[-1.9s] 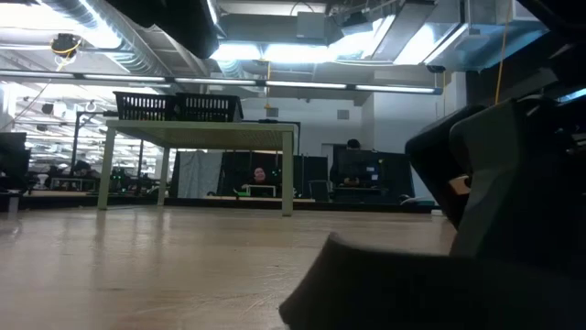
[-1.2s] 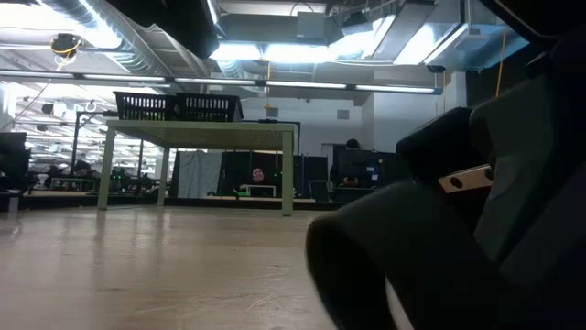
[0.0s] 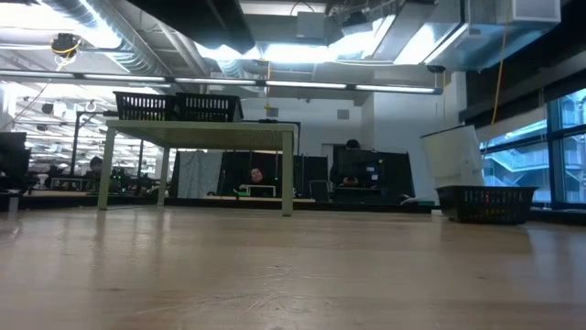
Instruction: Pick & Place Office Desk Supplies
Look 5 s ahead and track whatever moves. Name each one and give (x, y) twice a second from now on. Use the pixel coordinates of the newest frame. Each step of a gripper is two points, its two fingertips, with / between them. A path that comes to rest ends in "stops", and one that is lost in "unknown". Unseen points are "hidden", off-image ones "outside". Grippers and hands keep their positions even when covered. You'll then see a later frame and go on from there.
robot's left gripper: (248, 50)/(223, 46) (263, 47)/(239, 47) (263, 47)/(239, 47) (263, 47)/(239, 47) (272, 56)/(254, 56) (272, 56)/(254, 56) (276, 53)/(262, 55) outside outside outside outside
robot's right gripper: outside outside (441, 125)/(442, 125) (503, 178)/(504, 177) (486, 183)/(492, 177) (464, 175)/(477, 162) (462, 147)/(465, 146) (478, 148)/(466, 146) (504, 186)/(490, 178) (494, 166)/(479, 163) (473, 164)/(478, 164)

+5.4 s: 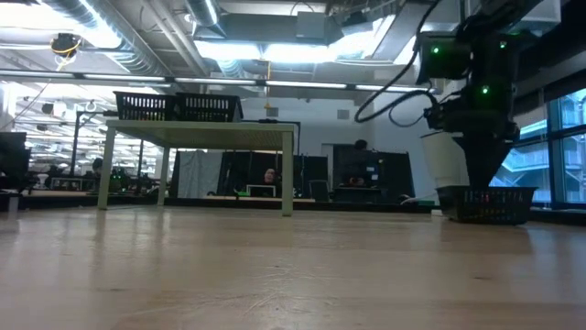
black slotted basket with supplies: (486, 204) (486, 204) (477, 203) (461, 201) (377, 181) (328, 173) (333, 190) (336, 203) stops
robot's left gripper: outside outside outside outside outside outside outside outside outside (267, 35)/(268, 34) (310, 128)/(310, 130)
robot's right gripper: (474, 186)/(483, 184) (479, 201)/(485, 197) (486, 209)/(487, 208) (455, 205)/(455, 205) (369, 181)/(369, 181) (322, 167)/(324, 170) (326, 161)/(330, 172) (364, 73)/(351, 94) (418, 74)/(401, 88) (430, 118)/(420, 130) (439, 147)/(429, 156)

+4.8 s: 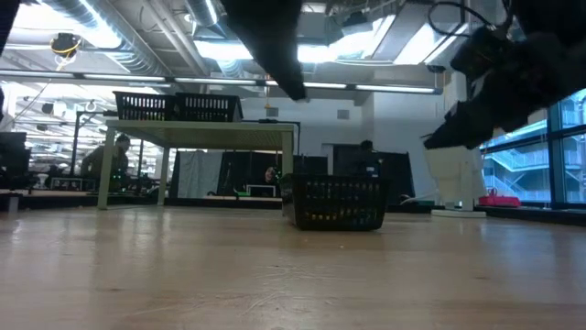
black slotted basket with supplies: (336, 203) (336, 203) (336, 203) (341, 188) (353, 152) (365, 116) (358, 85) (332, 70) (312, 62) (311, 47) (292, 38)
robot's left gripper: (293, 89)/(295, 89) (321, 169)/(322, 174) (333, 180)/(338, 184) (325, 211)/(327, 216) (322, 209)/(322, 209) (340, 140)/(340, 140) (337, 86)/(337, 86) (316, 79)/(316, 79) (295, 64)/(295, 64) (293, 49)/(293, 49) (274, 30)/(274, 30)
robot's right gripper: (435, 135)/(425, 145) (438, 147)/(429, 157) (437, 149)/(429, 158) (438, 151)/(429, 159) (444, 151)/(433, 160) stops

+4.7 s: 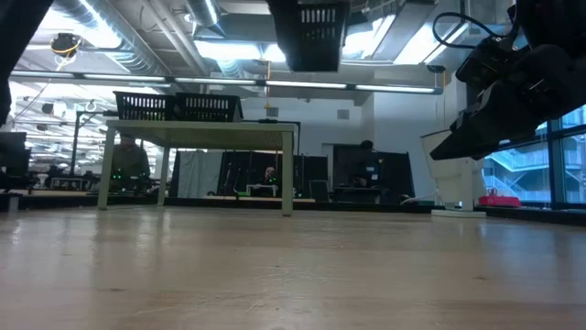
black slotted basket with supplies: (313, 36) (278, 40) (277, 55) (274, 76) (270, 93) (272, 94) (265, 102) (265, 103) (267, 107) stops
robot's left gripper: (294, 39)/(294, 39) (261, 45)/(261, 45) (265, 64)/(264, 64) (266, 76)/(266, 76) (260, 99)/(260, 99) (260, 101)/(260, 101) (253, 109)/(252, 109) (253, 109)/(252, 110) (258, 106)/(257, 107) (260, 96)/(259, 98) (227, 53)/(227, 52)

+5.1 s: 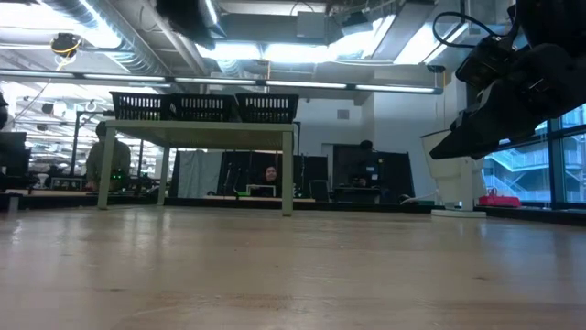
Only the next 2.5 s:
robot's left gripper: (218, 51)/(218, 50) (179, 23)/(177, 20) (165, 50)/(163, 49) (162, 71)/(160, 69) stops

